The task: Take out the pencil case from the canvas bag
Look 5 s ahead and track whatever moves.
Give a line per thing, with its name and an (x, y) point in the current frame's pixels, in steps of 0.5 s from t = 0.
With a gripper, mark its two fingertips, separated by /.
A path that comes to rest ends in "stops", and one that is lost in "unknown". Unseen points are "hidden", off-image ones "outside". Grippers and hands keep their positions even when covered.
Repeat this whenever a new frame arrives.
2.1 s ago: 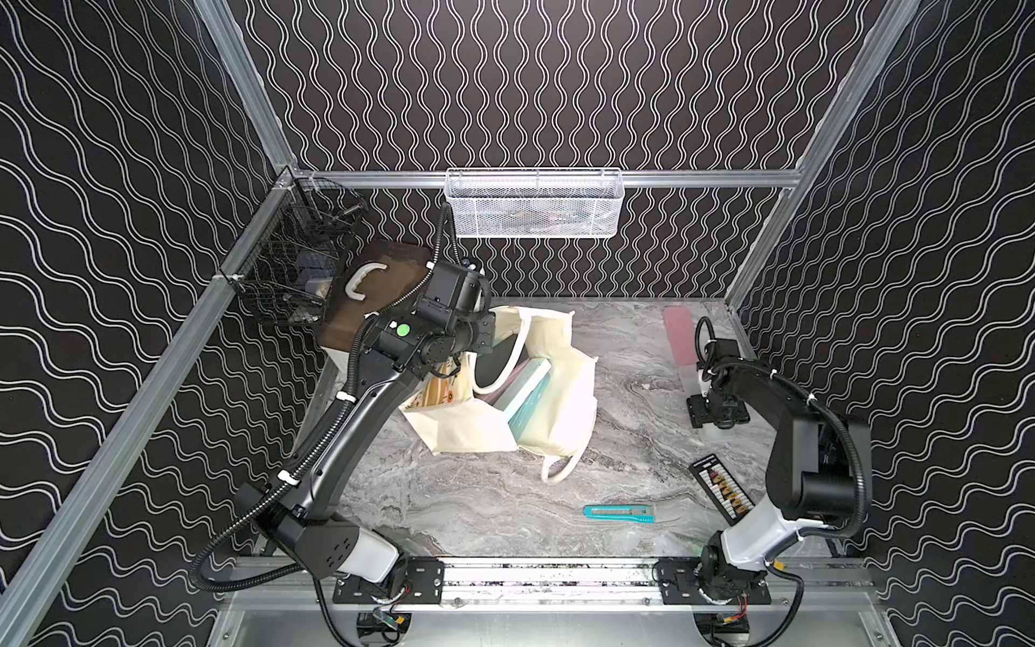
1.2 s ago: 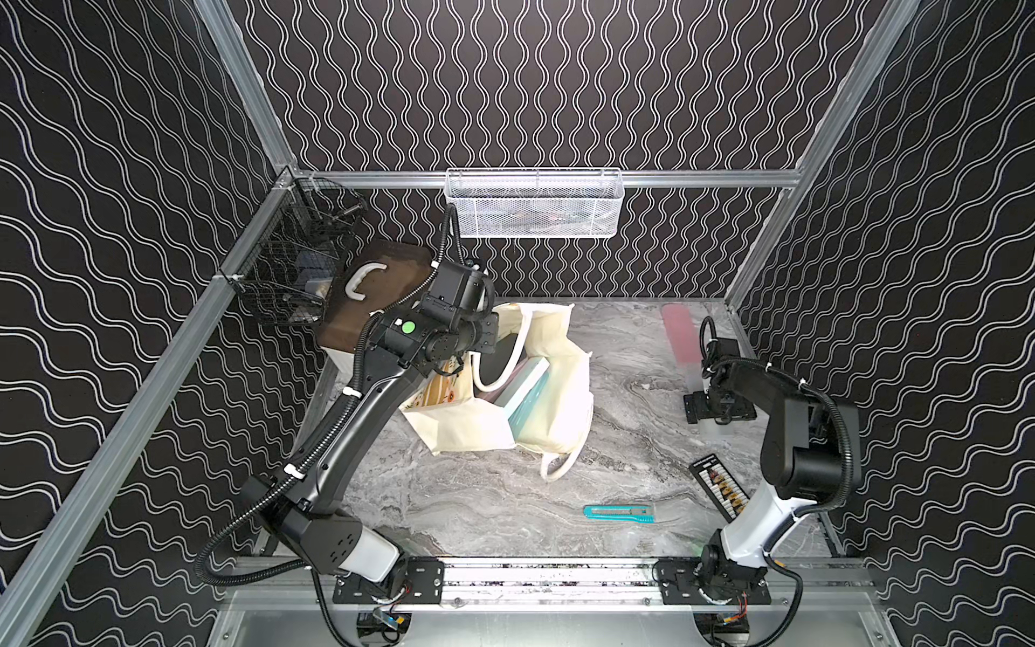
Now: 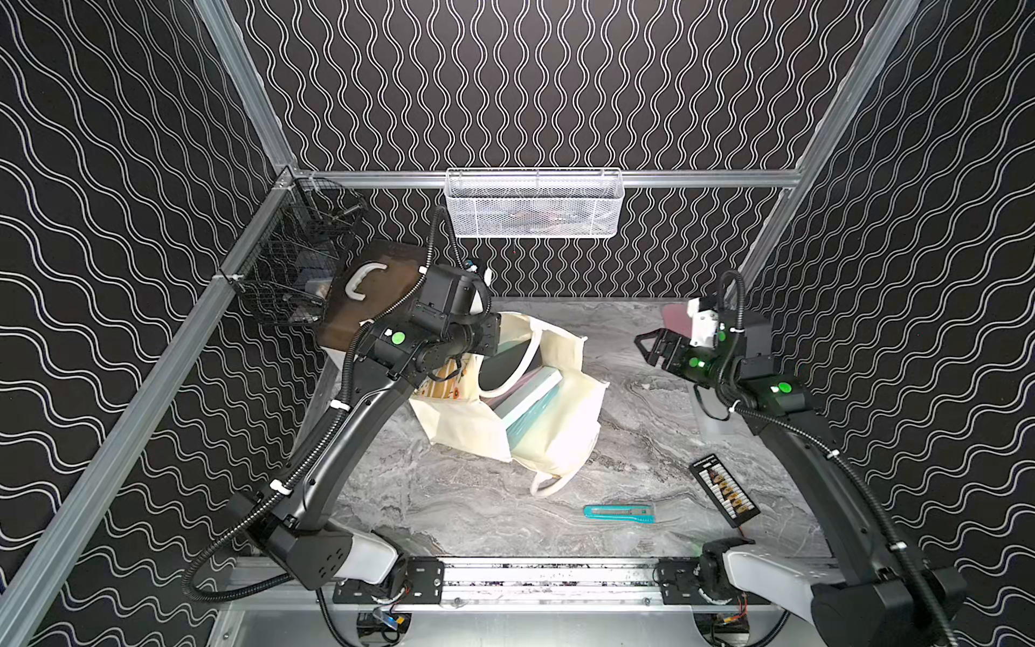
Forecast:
cream canvas bag: (511, 396) (521, 396) (519, 396) (521, 397) (522, 402) (522, 404) (522, 403) (525, 402) (528, 400) (545, 396) (542, 406)
teal ribbed pencil case: (527, 416) (539, 419) (539, 419) (539, 421) (541, 422) (541, 418) (540, 414) (543, 413) (547, 411) (563, 400) (561, 401)
pale blue pencil case: (526, 398) (538, 401) (537, 401) (535, 403) (535, 406) (534, 404) (530, 400) (533, 398) (538, 395) (547, 390) (547, 398)
left gripper: (487, 345)/(493, 341) (500, 336)/(506, 333) (501, 335)/(507, 332) (496, 340)/(503, 337) (494, 353)/(501, 349) (493, 360)/(499, 357) (492, 362)/(498, 359) (492, 362)/(499, 359) (493, 362)/(500, 359) (498, 362)/(505, 359) (513, 366)/(519, 362)
right gripper: (636, 340)/(652, 362) (578, 389)/(599, 415) (543, 425)/(556, 448) (539, 423)/(547, 446) (548, 416)/(552, 436) (550, 409)/(554, 427) (545, 405)/(551, 421) (547, 405)/(554, 419) (552, 405)/(560, 418) (568, 400)/(574, 411) (560, 398)/(566, 408)

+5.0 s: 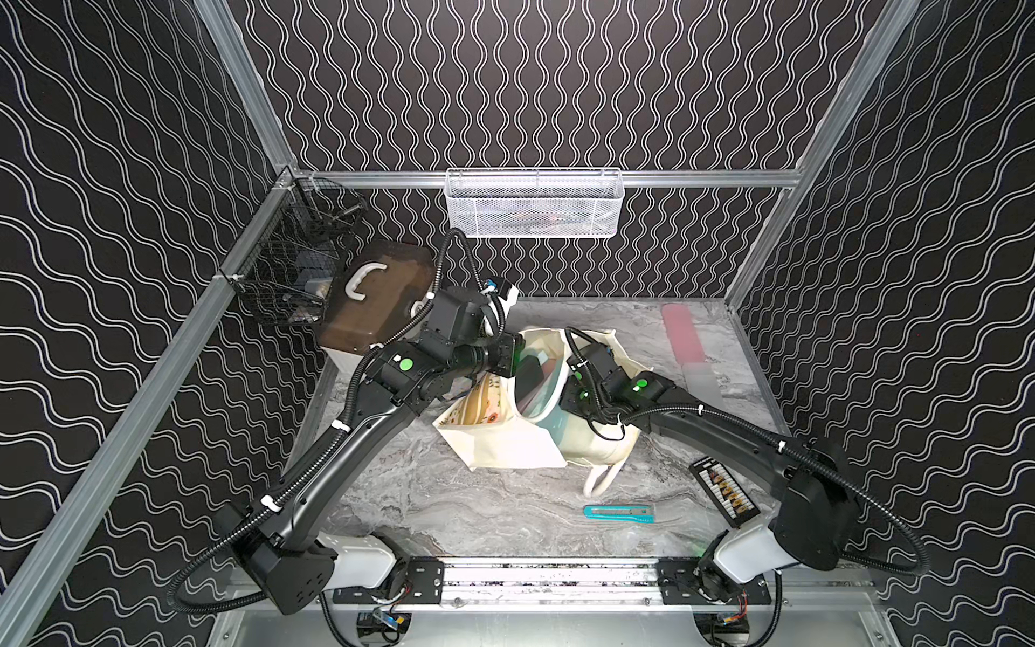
cream canvas bag: (542, 406) (542, 398) (538, 394) (528, 389) (512, 382) (499, 380) stops
teal ribbed pencil case: (561, 401) (568, 393) (582, 388) (591, 388) (596, 394) (643, 386) (656, 377) (654, 360) stops
pale blue pencil case: (547, 398) (551, 398) (550, 400) (539, 395) (523, 384) (506, 385) stops
left gripper: (513, 366)/(519, 362) (511, 356)/(517, 353) (509, 348)/(516, 345) (505, 335)/(511, 332) (500, 320)/(507, 316) (471, 322)/(478, 318) (461, 332)/(468, 329) (456, 343)/(463, 340) stops
right gripper: (560, 398)/(566, 408) (574, 390)/(581, 404) (588, 387)/(597, 402) (597, 388)/(607, 404) (603, 394)/(614, 409) (647, 392)/(649, 411) (646, 376)/(656, 384) (639, 357)/(655, 361) (633, 350)/(655, 351) (630, 347)/(655, 347) (626, 345)/(655, 345)

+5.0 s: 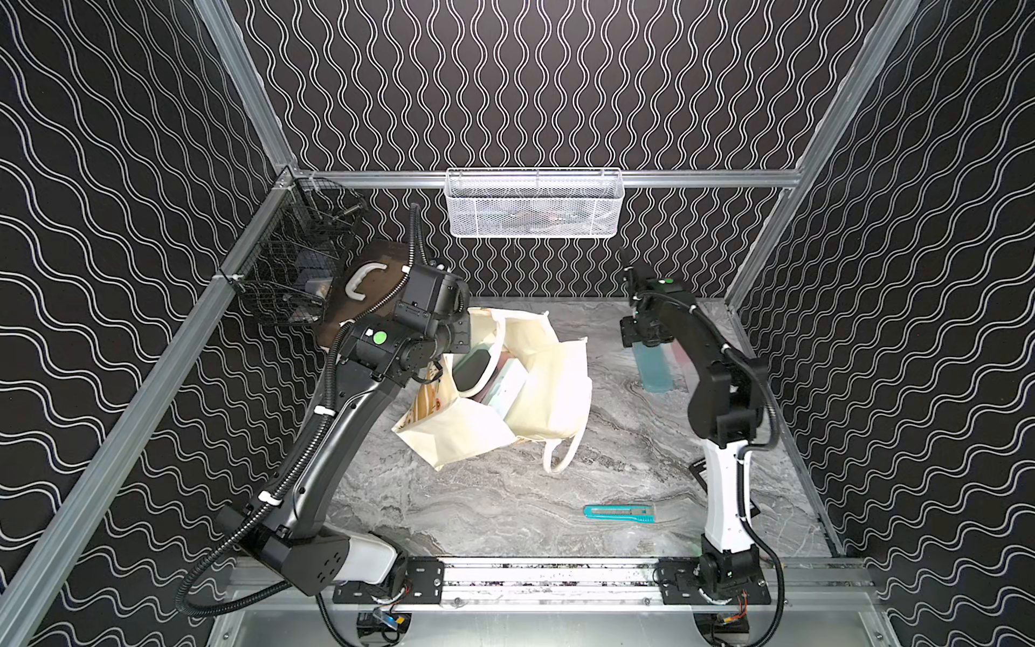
teal ribbed pencil case: (650, 357) (650, 357) (650, 357) (650, 357) (650, 354) (650, 344) (652, 336) stops
pale blue pencil case: (505, 390) (508, 387) (514, 385) (511, 387) (511, 387) (511, 387) (510, 387) (509, 388) (515, 391) (525, 396) (526, 397)
left gripper: (454, 346)/(461, 343) (469, 325)/(475, 322) (467, 330)/(474, 327) (464, 332)/(471, 328) (464, 332)/(471, 328) (464, 332)/(471, 328) (464, 333)/(471, 329) (464, 334)/(471, 331) (475, 334)/(481, 331) (490, 330)/(496, 327) (497, 323)/(504, 320)
right gripper: (626, 345)/(655, 345) (650, 357)/(676, 366) (642, 370)/(671, 375) (636, 374)/(668, 377) (637, 372)/(668, 373) (637, 362)/(668, 363) (638, 356)/(669, 357) (641, 352)/(671, 352) (641, 333)/(667, 338) (618, 331)/(636, 355) (556, 389)/(573, 419)

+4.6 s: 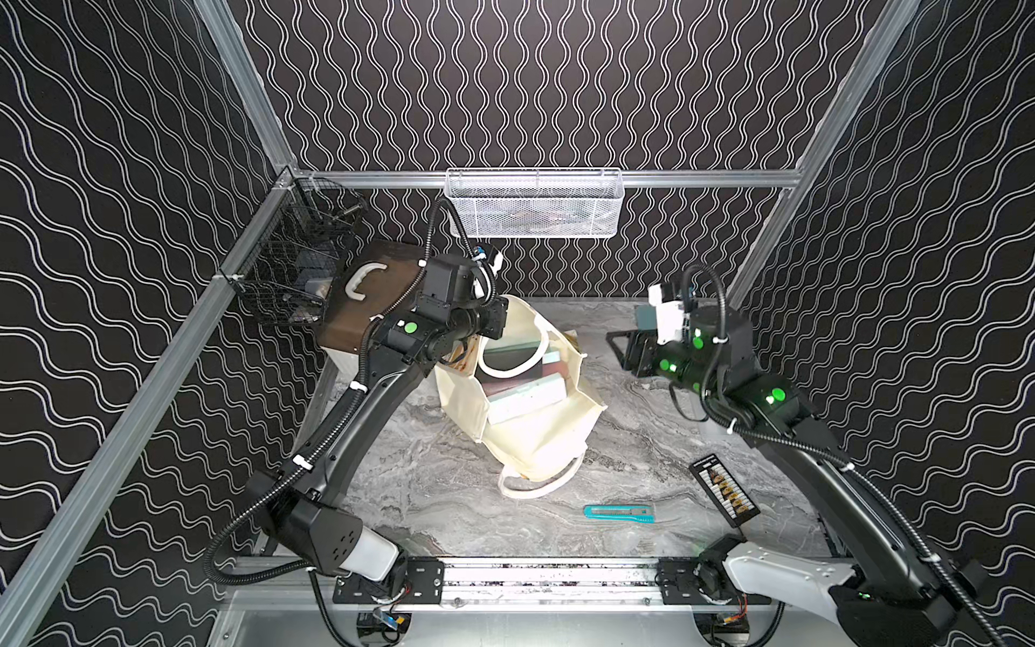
cream canvas bag: (519, 391) (516, 386) (518, 387) (522, 394) (527, 398) (531, 398) (532, 397) (532, 396) (535, 395) stops
pale blue pencil case: (527, 398) (526, 396) (528, 396) (530, 396) (531, 397) (533, 398) (532, 398) (532, 398) (541, 399) (550, 400) (556, 401)
left gripper: (493, 328)/(500, 325) (499, 321)/(505, 318) (498, 325)/(504, 321) (495, 336)/(501, 333) (493, 346)/(500, 343) stops
right gripper: (608, 335)/(624, 366) (537, 409)/(554, 438) (531, 410)/(538, 435) (540, 395)/(540, 415) (539, 383)/(545, 403) (539, 380)/(552, 404) (542, 383)/(556, 407) (541, 383)/(556, 408) (544, 383)/(562, 408) stops

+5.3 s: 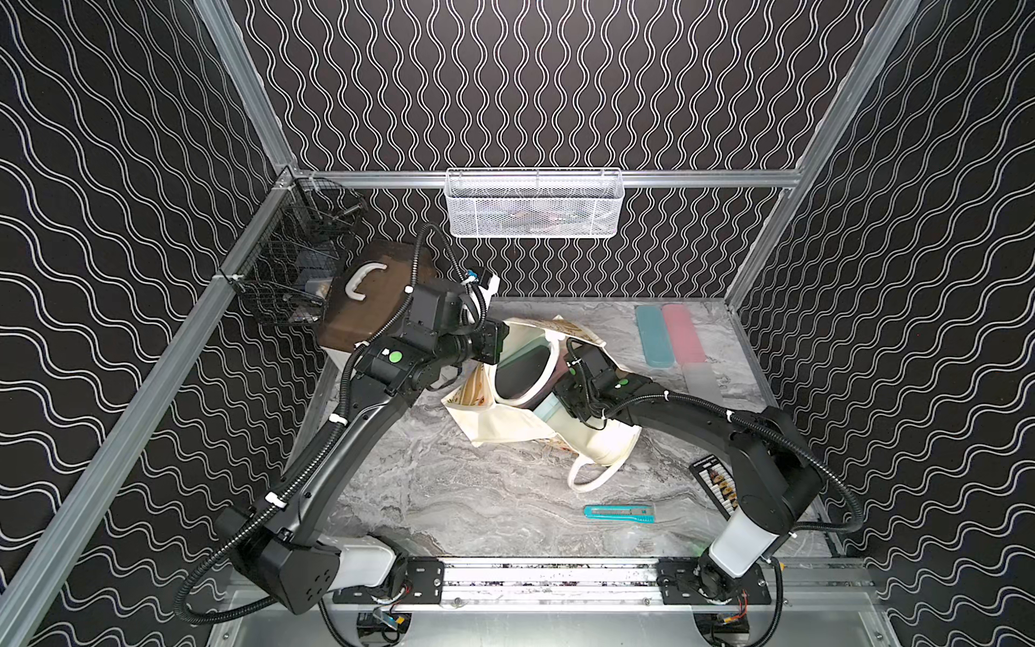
cream canvas bag: (542, 395) (547, 396) (553, 395) (550, 393) (542, 386) (521, 381) (488, 380) (479, 382) stops
pale blue pencil case: (560, 401) (563, 404) (566, 403) (565, 391) (569, 370) (590, 357) (623, 349) (636, 377) (621, 398) (599, 409) (594, 416)
left gripper: (495, 353)/(501, 349) (501, 359)/(508, 356) (506, 371)/(512, 368) (503, 361)/(510, 358) (502, 349)/(508, 346) (482, 339)/(488, 335) (453, 332)/(459, 328) (438, 334)/(444, 331) stops
right gripper: (553, 387)/(571, 411) (563, 391)/(576, 409) (568, 390)/(579, 406) (568, 382)/(579, 397) (573, 363)/(584, 381) (596, 351)/(608, 371) (626, 345)/(639, 364) (639, 365)/(650, 378) (625, 382)/(637, 392) (606, 394)/(617, 404) (598, 404)/(613, 413)

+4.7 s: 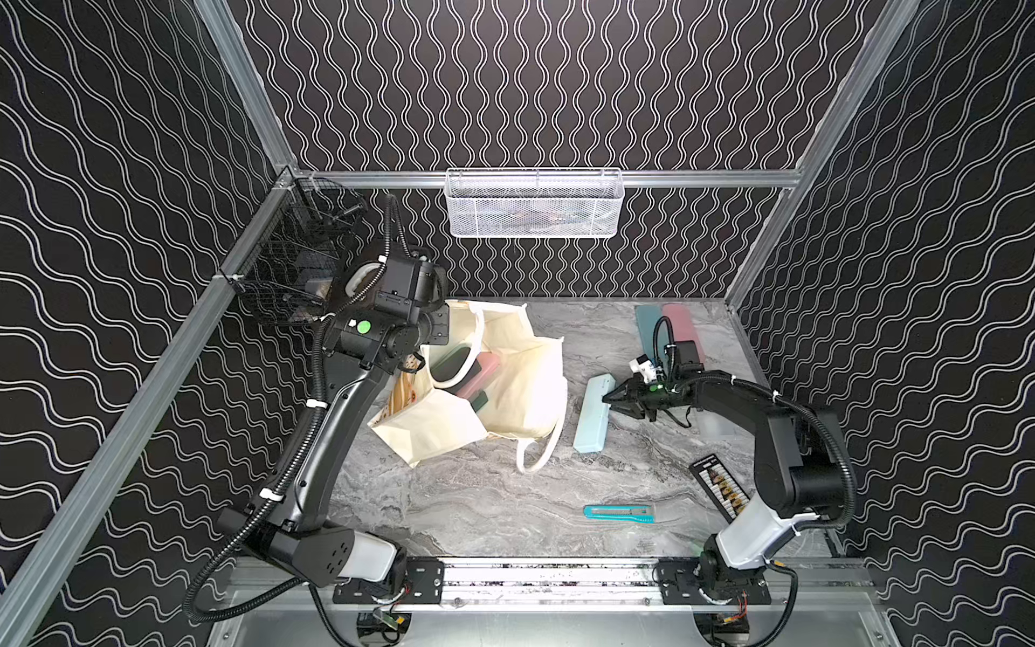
cream canvas bag: (475, 383) (473, 383) (470, 382) (467, 381) (464, 380) (463, 379) (468, 378) (493, 379) (514, 383) stops
pale blue pencil case: (593, 412) (595, 419) (596, 425) (597, 429) (597, 429) (608, 416) (638, 392) (667, 389) (676, 400) stops
left gripper: (435, 336)/(442, 333) (430, 334)/(437, 331) (425, 331)/(432, 328) (420, 330)/(426, 327) (416, 331)/(422, 327) (418, 332)/(425, 329) (432, 333)/(439, 329) (460, 334)/(466, 331) (475, 339)/(482, 336) stops
right gripper: (602, 398)/(613, 408) (595, 408)/(614, 417) (588, 419)/(614, 426) (582, 425)/(615, 432) (580, 424)/(614, 432) (593, 415)/(622, 423) (625, 398)/(651, 405) (651, 398)/(680, 402) (658, 405)/(690, 406) stops

